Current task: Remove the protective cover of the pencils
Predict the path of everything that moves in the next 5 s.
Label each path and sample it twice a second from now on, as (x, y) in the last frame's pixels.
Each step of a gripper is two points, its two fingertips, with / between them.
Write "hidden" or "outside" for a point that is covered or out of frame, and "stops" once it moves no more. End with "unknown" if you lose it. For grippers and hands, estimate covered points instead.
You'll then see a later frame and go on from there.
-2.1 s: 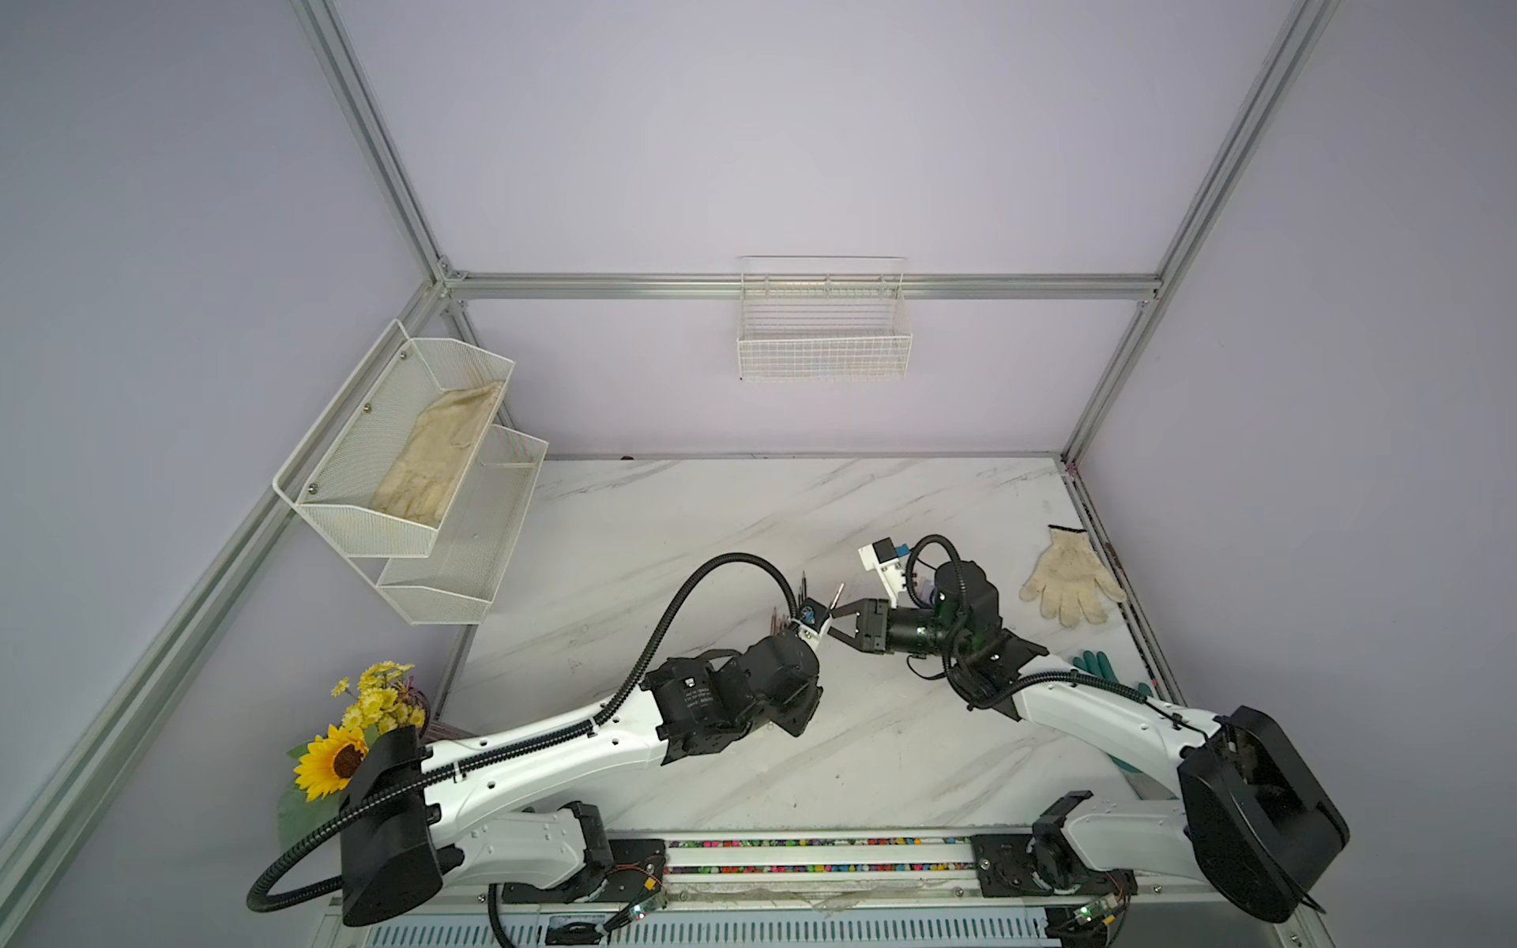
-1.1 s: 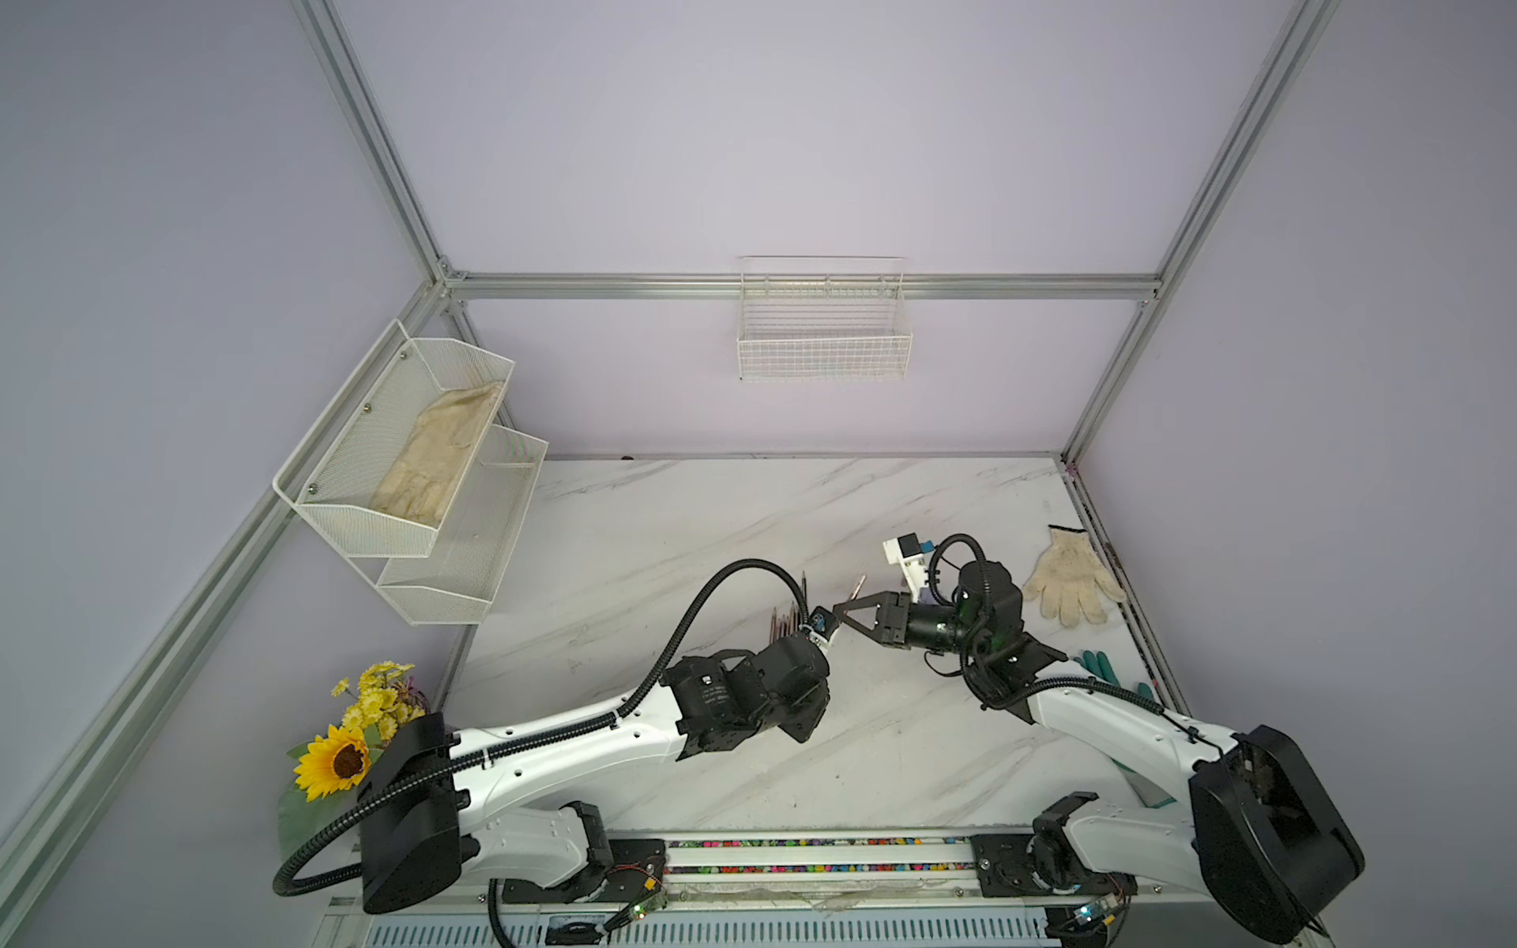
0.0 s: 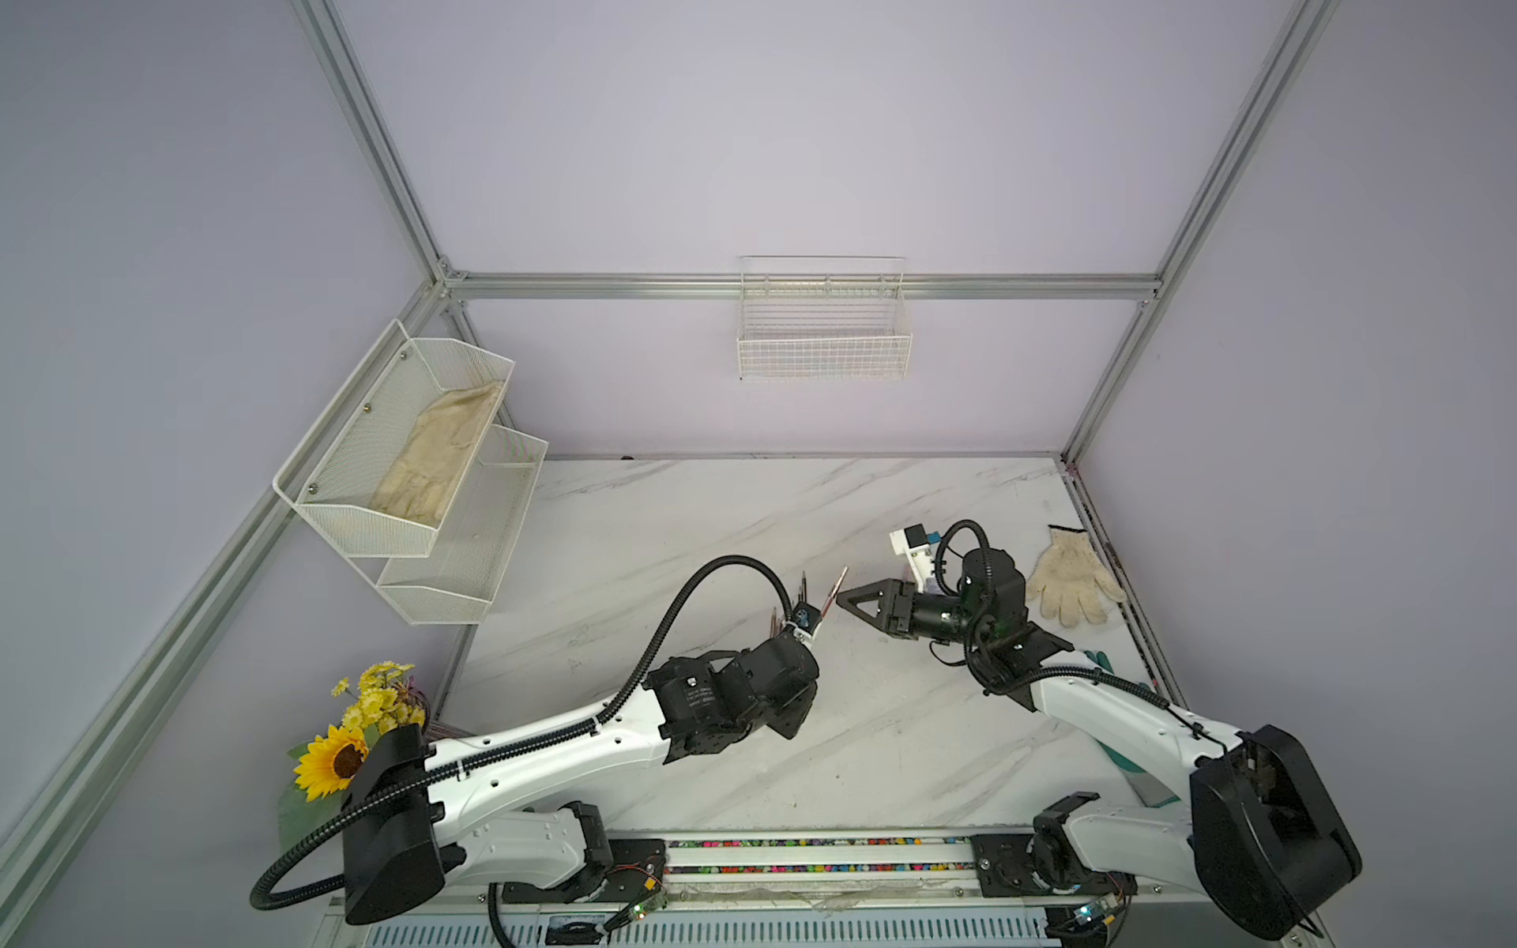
reddish-brown pencil: (815, 626) (820, 630) (820, 640) (822, 642) (792, 640) (760, 640) (757, 650) (754, 661) stops
translucent pencil cap: (841, 578) (846, 583) (847, 592) (850, 592) (888, 582) (927, 575) (940, 597) (953, 619) stops
robot's left gripper: (795, 678)/(797, 680) (797, 684)/(800, 685) (802, 689)/(804, 690) (805, 689)/(808, 691) (794, 695)/(797, 696) (745, 691)/(747, 692) (746, 702)/(749, 702) stops
robot's right gripper: (838, 599)/(846, 604) (839, 601)/(846, 604) (839, 593)/(843, 596) (843, 590)/(845, 591) (875, 566)/(876, 568) (937, 577)/(940, 581) (961, 624)/(965, 628) stops

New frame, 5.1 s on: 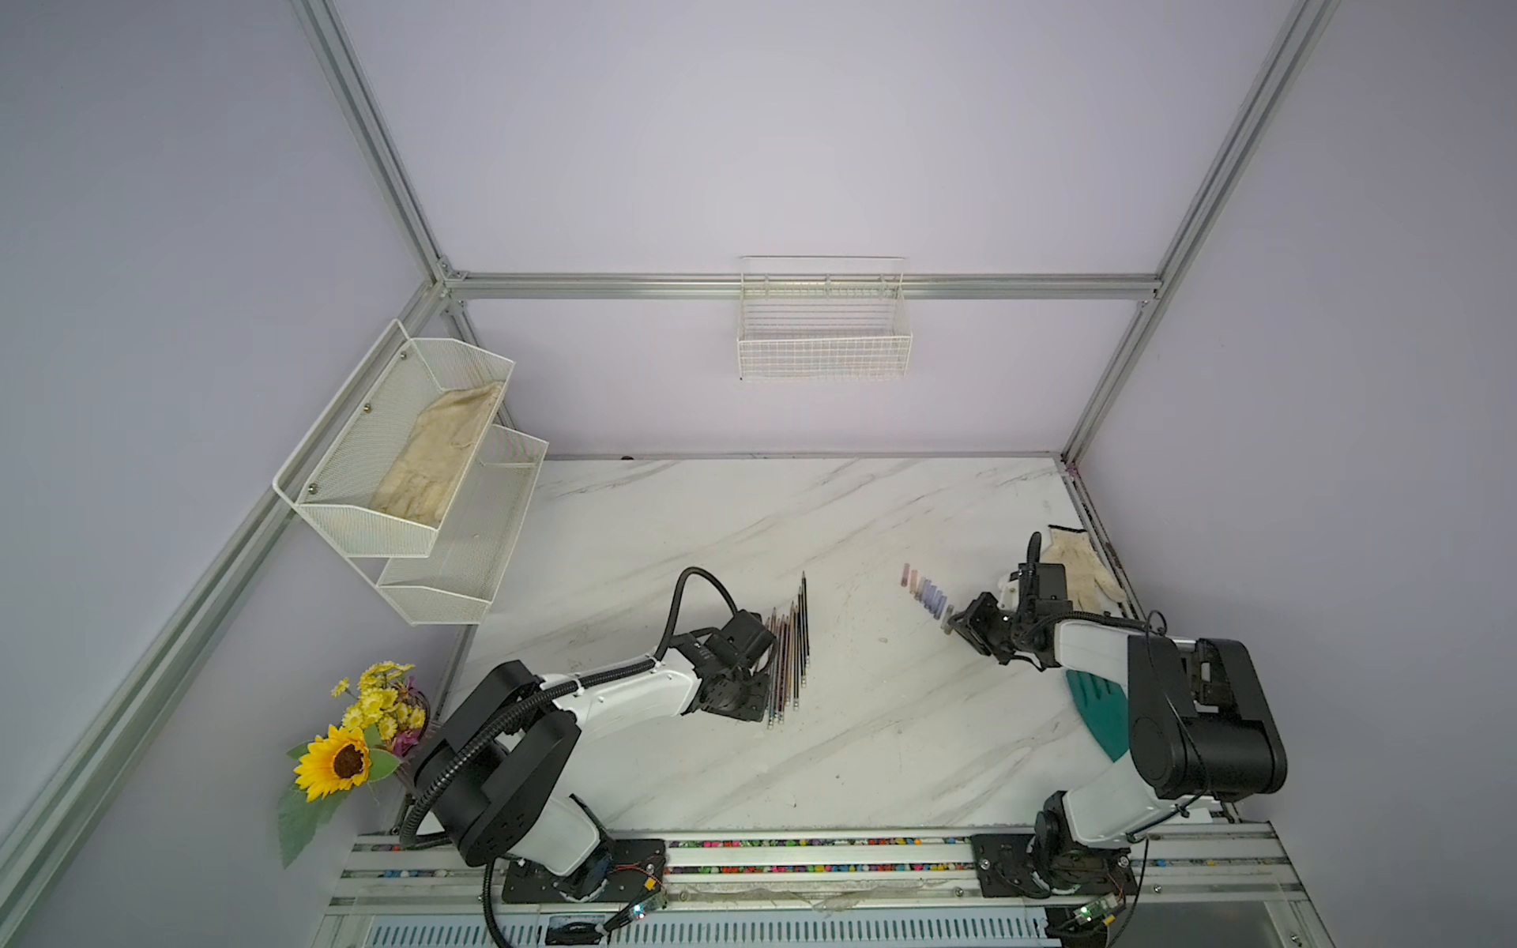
robot's left gripper: (745, 701)/(754, 702) (750, 700)/(758, 701) (739, 668)/(760, 671) (682, 578)/(746, 579) (666, 566)/(730, 575) (636, 576)/(702, 577) (595, 581)/(661, 579) (594, 593)/(652, 592) (575, 593)/(636, 591) (581, 585)/(639, 583) (587, 586)/(644, 585)
robot's right gripper: (950, 621)/(957, 628) (949, 622)/(955, 629) (962, 619)/(969, 627) (1024, 527)/(1072, 553) (1028, 556)/(1080, 581) (997, 557)/(1052, 571) (957, 538)/(1013, 543) stops

